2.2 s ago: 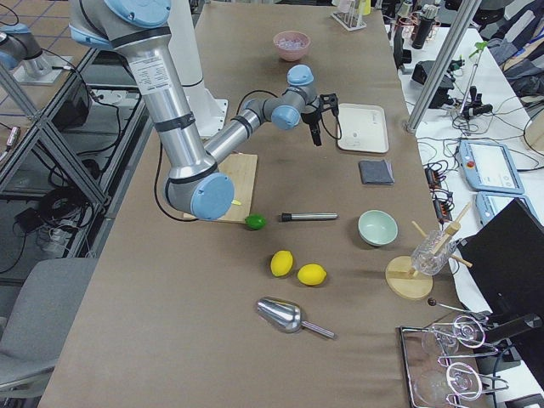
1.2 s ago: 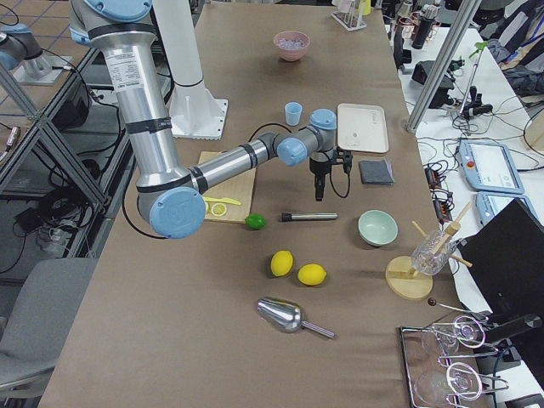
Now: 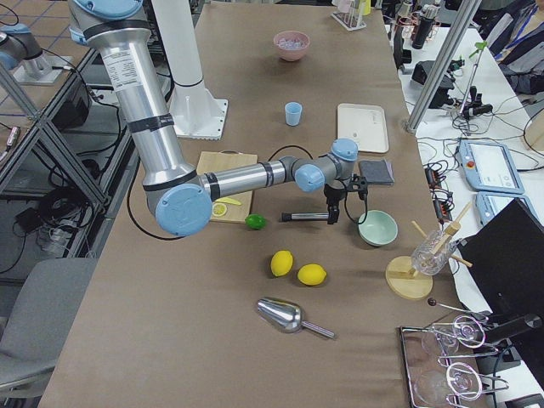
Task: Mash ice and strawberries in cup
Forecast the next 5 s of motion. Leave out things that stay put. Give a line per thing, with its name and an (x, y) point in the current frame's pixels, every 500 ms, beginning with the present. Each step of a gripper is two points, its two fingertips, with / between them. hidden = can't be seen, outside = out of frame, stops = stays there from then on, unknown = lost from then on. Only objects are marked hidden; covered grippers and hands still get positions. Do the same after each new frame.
steel muddler with black tip: (309, 217) (309, 217) (309, 217) (309, 218) (316, 208) (323, 196) (335, 161) (337, 132) (336, 107) (328, 92) (321, 78)
robot's right gripper: (329, 205)/(330, 224) (324, 206)/(326, 224) (323, 211)/(324, 224) (323, 214)/(324, 222) (327, 211)/(327, 216) (337, 192)/(338, 197) (349, 152)/(351, 157) (356, 118)/(358, 123) (350, 90)/(353, 95) (339, 72)/(341, 77) (328, 65)/(330, 71)

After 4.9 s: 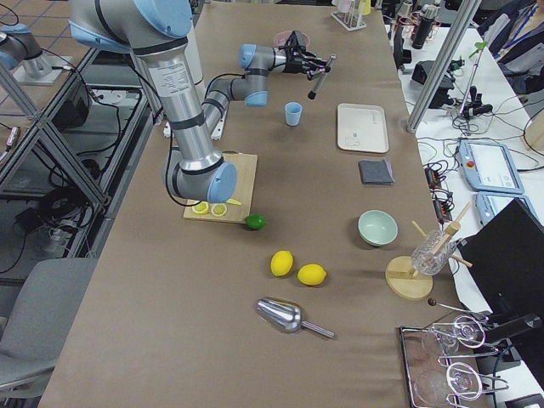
steel muddler with black tip: (321, 77) (314, 80) (307, 83) (303, 84) (298, 86) (297, 87) (297, 89) (298, 91) (299, 93) (301, 88) (303, 84)
robot's right gripper: (329, 65)/(331, 70) (323, 67)/(325, 72) (312, 72)/(314, 76) (305, 77)/(306, 82) (302, 75)/(303, 80) (301, 76)/(303, 81) (302, 76)/(303, 81) (303, 78)/(305, 82) (304, 82)/(305, 86) (305, 81)/(306, 85) (308, 74)/(309, 78)

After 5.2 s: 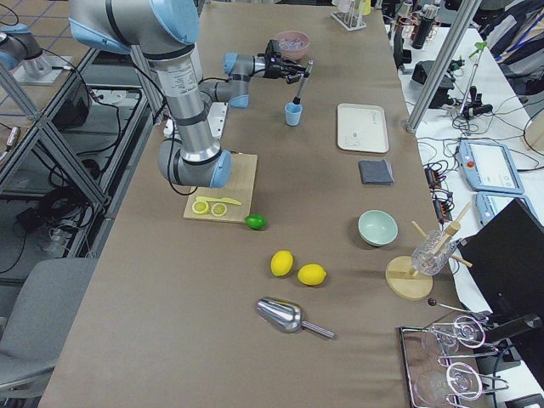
steel muddler with black tip: (303, 82) (302, 88) (300, 92) (302, 85) (304, 79) (311, 82) (328, 107) (341, 137) (338, 166) (327, 188) (315, 208)
robot's left gripper: outside/(322, 2) outside/(322, 2) outside/(323, 2) outside/(323, 2) outside/(323, 1) outside/(324, 0) outside outside outside outside outside
robot's right gripper: (308, 71)/(309, 76) (307, 77)/(308, 81) (305, 82)/(306, 86) (303, 83)/(305, 86) (305, 69)/(307, 73) (317, 65)/(319, 69) (336, 94)/(339, 99) (354, 128)/(356, 134) (354, 159)/(355, 165) (342, 197)/(342, 203) (330, 208)/(330, 213)

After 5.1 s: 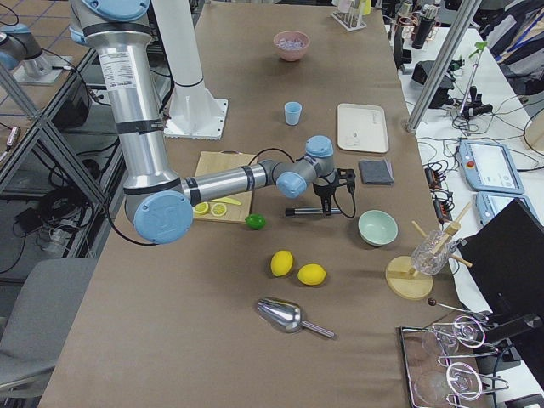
robot's right gripper: (328, 209)/(329, 215) (322, 211)/(322, 216) (322, 202)/(323, 218) (333, 205)/(333, 226) (344, 224)/(349, 248) (347, 241)/(355, 264) (348, 234)/(356, 257) (344, 231)/(352, 254) (340, 223)/(348, 247) (338, 221)/(345, 246) (337, 219)/(344, 244)

